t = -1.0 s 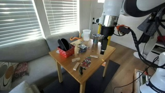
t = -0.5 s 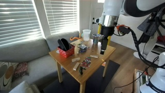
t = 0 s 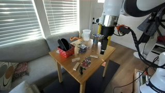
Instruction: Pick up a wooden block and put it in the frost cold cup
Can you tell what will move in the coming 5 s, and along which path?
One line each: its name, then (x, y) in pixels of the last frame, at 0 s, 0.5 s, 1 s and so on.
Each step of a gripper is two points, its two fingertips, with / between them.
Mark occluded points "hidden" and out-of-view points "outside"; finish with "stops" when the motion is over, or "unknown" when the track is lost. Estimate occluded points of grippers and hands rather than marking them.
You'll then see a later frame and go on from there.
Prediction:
light wooden block: (94, 56) (94, 56) (94, 56) (94, 56) (94, 56) (94, 56) (94, 56) (94, 56) (94, 56) (94, 56) (93, 49)
gripper: (102, 48)/(102, 53) (102, 48)/(102, 53) (101, 44)/(99, 49) (104, 45)/(102, 50) (103, 46)/(101, 51) (103, 48)/(101, 52) (102, 47)/(100, 52) (98, 50)/(96, 55) (95, 53)/(95, 56) (95, 55)/(94, 56) (95, 49)/(94, 51)

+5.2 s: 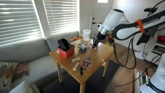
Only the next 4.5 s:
light wooden block: (93, 47) (97, 39) (99, 28) (99, 25) (98, 22) (95, 21) (91, 23) (88, 27) (87, 33) (87, 37)
gripper: (94, 46)/(93, 47) (99, 39)/(97, 39) (99, 30)/(98, 30) (100, 25)/(99, 25) (100, 23)/(98, 23) (96, 22)/(94, 22) (91, 23)/(90, 23) (88, 26)/(86, 26) (87, 29)/(85, 29) (88, 29)/(84, 29)

